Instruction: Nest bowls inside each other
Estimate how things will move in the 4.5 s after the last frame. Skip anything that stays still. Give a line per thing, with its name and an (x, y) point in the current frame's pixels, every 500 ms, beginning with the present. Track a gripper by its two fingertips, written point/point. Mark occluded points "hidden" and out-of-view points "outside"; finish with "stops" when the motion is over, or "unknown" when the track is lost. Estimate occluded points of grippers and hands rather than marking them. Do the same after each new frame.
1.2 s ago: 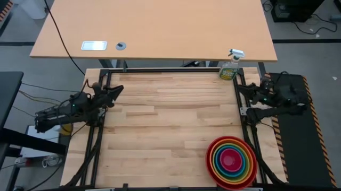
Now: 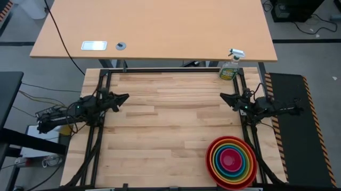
robot's left gripper: (129, 95)/(129, 96) (130, 99)/(131, 100) (129, 100)/(131, 103) stops
robot's right gripper: (220, 95)/(221, 94) (217, 97)/(217, 96) (214, 103)/(215, 99) stops

